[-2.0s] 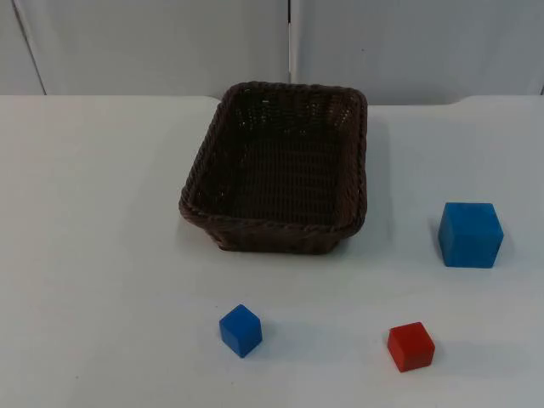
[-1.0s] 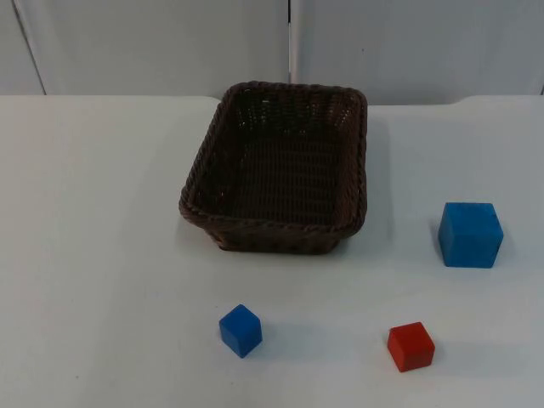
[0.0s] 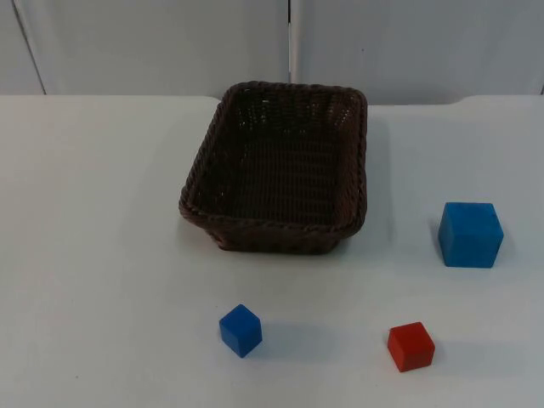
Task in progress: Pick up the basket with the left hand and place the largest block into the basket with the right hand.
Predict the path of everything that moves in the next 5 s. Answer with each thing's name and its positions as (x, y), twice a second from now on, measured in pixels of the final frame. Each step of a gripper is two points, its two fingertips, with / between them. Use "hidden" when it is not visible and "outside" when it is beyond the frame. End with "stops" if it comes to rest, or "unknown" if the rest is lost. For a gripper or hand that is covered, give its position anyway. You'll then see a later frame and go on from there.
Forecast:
robot's left gripper: outside outside outside (14, 35)/(97, 15) (118, 66)/(188, 52) (125, 55)/(193, 41) (164, 93)/(225, 81) (186, 133)/(243, 126) (191, 164)/(243, 158) (195, 179)/(243, 173) (202, 176)/(237, 171)

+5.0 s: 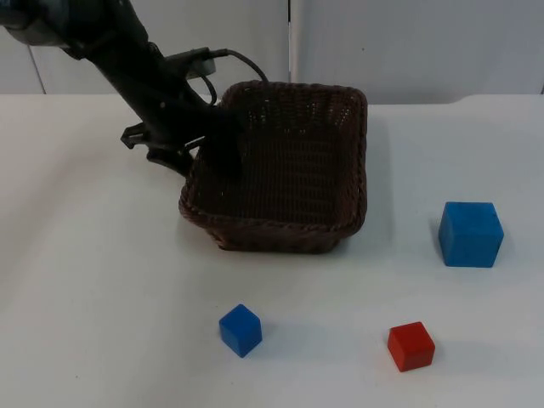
dark brown wicker basket: (277, 167) (265, 109) (253, 61) (240, 58) (236, 95) (215, 177) (209, 186) (209, 187) (208, 191) (207, 197) (207, 198)
robot's left gripper: (202, 176)/(237, 171) (217, 149)/(224, 147) (192, 37)/(201, 34) (189, 46)/(197, 42) (182, 89)/(191, 85) (161, 167)/(170, 163) (152, 185)/(162, 180) (152, 185)/(162, 180) (153, 185)/(162, 181) (151, 192)/(161, 188) (151, 193)/(161, 189)

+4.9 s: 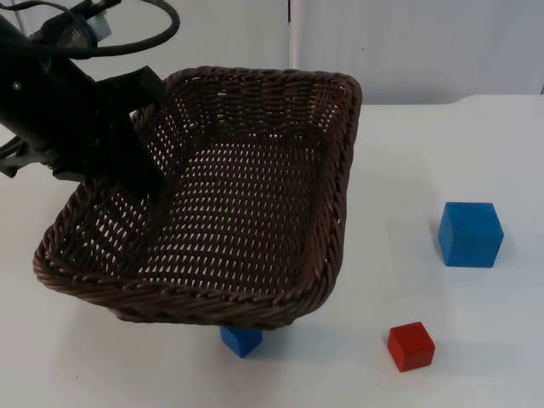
dark brown wicker basket: (207, 198) (207, 196) (207, 196) (206, 193) (205, 190) (205, 190) (205, 190) (205, 190) (205, 190) (205, 189) (203, 183)
large blue cube: (471, 235) (471, 235) (471, 235) (471, 235) (471, 235) (471, 235) (471, 235) (471, 235) (492, 190) (542, 65) hidden
robot's left gripper: (151, 193)/(161, 189) (150, 190)/(160, 186) (150, 190)/(160, 186) (150, 189)/(160, 185) (149, 186)/(159, 182) (149, 186)/(159, 182) (149, 186)/(159, 182) (149, 186)/(159, 182) (149, 186)/(159, 182) (149, 186)/(159, 182) (147, 181)/(157, 177)
robot's right gripper: outside outside outside outside (463, 187)/(542, 182) (437, 222)/(509, 218) (422, 253)/(491, 248) (432, 258)/(489, 252) (462, 228)/(502, 221) outside outside

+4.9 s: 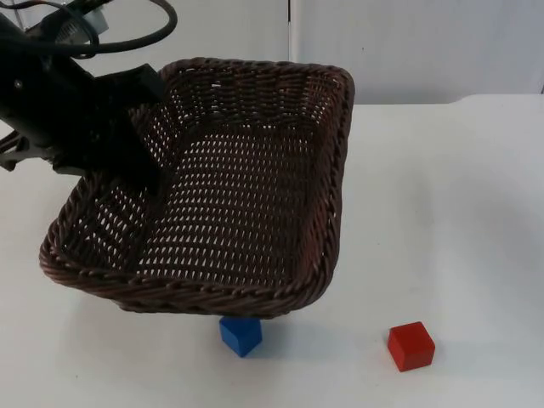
dark brown wicker basket: (205, 189) (196, 160) (193, 150) (191, 144) (192, 140) (205, 140) (211, 147) (213, 153) (214, 156) (215, 159) (216, 163)
large blue cube: hidden hidden hidden hidden (422, 2) (331, 22) (275, 64) (258, 96) (257, 108) (259, 109) (262, 111)
robot's left gripper: (149, 184)/(158, 180) (140, 161)/(149, 157) (136, 152)/(146, 149) (136, 152)/(146, 149) (131, 143)/(141, 139) (144, 146)/(154, 142) (149, 148)/(158, 144) (151, 155)/(160, 150) (151, 155)/(161, 150) (153, 159)/(163, 154) (156, 164)/(166, 159)
robot's right gripper: outside outside outside outside outside (323, 42)/(362, 24) (246, 75)/(281, 61) (237, 109)/(270, 96) (223, 77)/(278, 57) outside outside

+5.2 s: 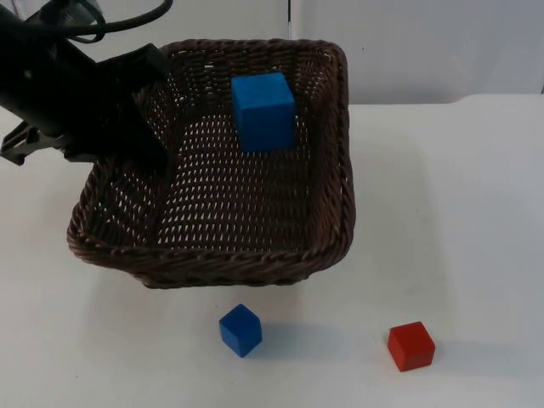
dark brown wicker basket: (217, 164) (217, 165) (233, 179) (282, 181) (317, 185) (316, 193) (314, 201) stops
large blue cube: (264, 112) (264, 114) (276, 130) (312, 137) (340, 145) (342, 156) (348, 166) stops
robot's left gripper: (157, 166)/(166, 161) (157, 166)/(167, 162) (169, 186)/(178, 181) (229, 180)/(237, 176) (260, 196)/(267, 192) (251, 197)/(280, 180) (241, 191)/(285, 168) (219, 149)/(266, 133) (216, 147)/(265, 131) (210, 161)/(265, 146) (148, 102)/(213, 90)

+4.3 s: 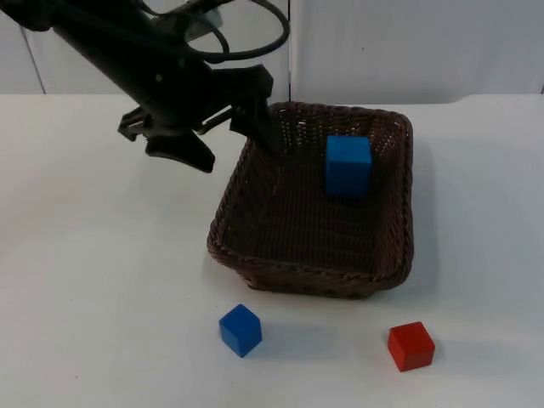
robot's left gripper: (225, 163)/(277, 149) (178, 124)/(239, 109) (108, 85)/(179, 74) outside outside outside outside outside outside outside outside

